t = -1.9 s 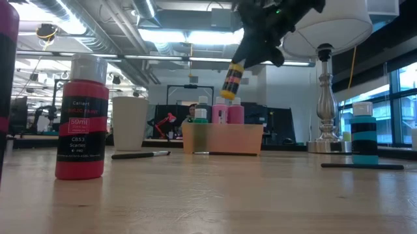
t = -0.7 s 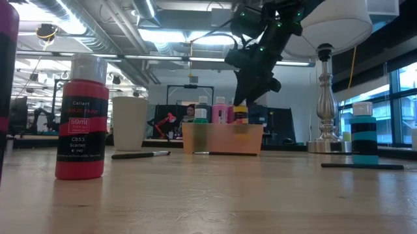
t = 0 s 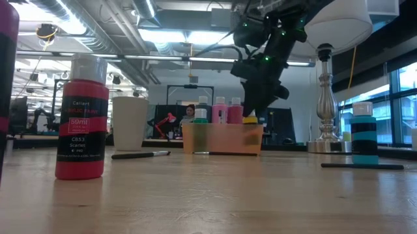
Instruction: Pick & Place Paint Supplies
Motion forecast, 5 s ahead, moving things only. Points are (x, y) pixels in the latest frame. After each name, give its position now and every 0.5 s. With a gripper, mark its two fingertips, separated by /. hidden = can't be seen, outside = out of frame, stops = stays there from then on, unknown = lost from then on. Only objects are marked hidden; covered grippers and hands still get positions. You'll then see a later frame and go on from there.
robot's right gripper: (245, 116)/(250, 118) (245, 121)/(250, 122) (243, 120)/(251, 123) (241, 120)/(253, 124) (241, 102)/(252, 106) (262, 69)/(269, 79) (319, 51)/(323, 65) (356, 33)/(354, 52) (352, 40)/(349, 53) (342, 40)/(342, 56) (343, 23)/(352, 43)

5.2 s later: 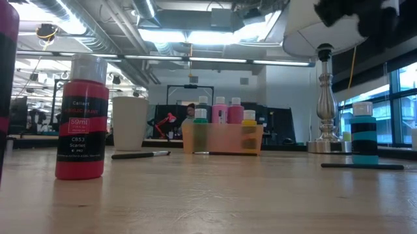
teal paint bottle: (364, 135) (364, 135) (364, 135) (364, 135) (364, 135) (364, 135) (364, 135) (364, 135) (362, 114) (296, 51) (276, 66)
robot's right gripper: (371, 34)/(381, 52) (363, 71)/(373, 83) (355, 90)/(367, 101) (361, 106)/(371, 112) (358, 111)/(365, 115) (358, 112)/(365, 115) (359, 111)/(365, 114) (366, 120)/(368, 121) (361, 95)/(363, 97) (301, 35)/(305, 41) (267, 50)/(270, 55)

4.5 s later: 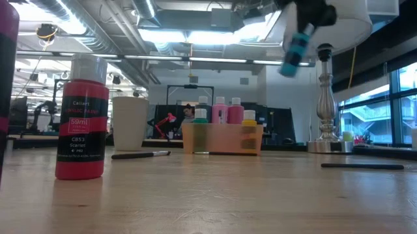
teal paint bottle: (296, 51) (276, 66) (256, 81) (244, 95) (245, 109) (247, 117) (248, 123) (249, 129) stops
robot's left gripper: outside outside outside outside (149, 2)/outside stops
robot's right gripper: (301, 35)/(305, 41) (267, 50)/(270, 55) (247, 65)/(250, 68) (246, 83)/(249, 85) (246, 98)/(249, 99) (248, 105)/(251, 107) (250, 112)/(253, 113) (250, 118)/(253, 120) stops

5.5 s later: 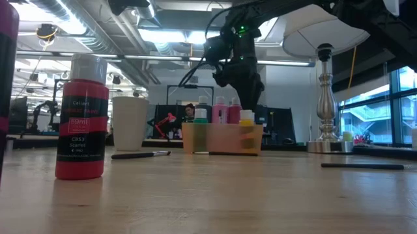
robot's left gripper: (148, 3)/outside (147, 4)/outside (146, 5)/outside (143, 10)/outside (134, 6)/outside (121, 1)/outside (123, 3)/outside (128, 10)/outside (137, 8)/outside (141, 14)/outside (152, 16)/outside
robot's right gripper: (246, 112)/(251, 114) (245, 96)/(250, 98) (229, 29)/(235, 47) outside outside outside outside outside outside outside outside

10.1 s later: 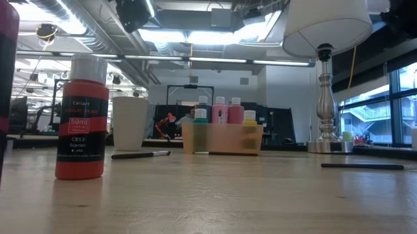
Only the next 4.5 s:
robot's left gripper: (147, 13)/outside (146, 12)/outside (146, 13)/outside (146, 13)/outside (146, 13)/outside (147, 12)/outside (148, 12)/outside (148, 12)/outside (146, 7)/outside outside

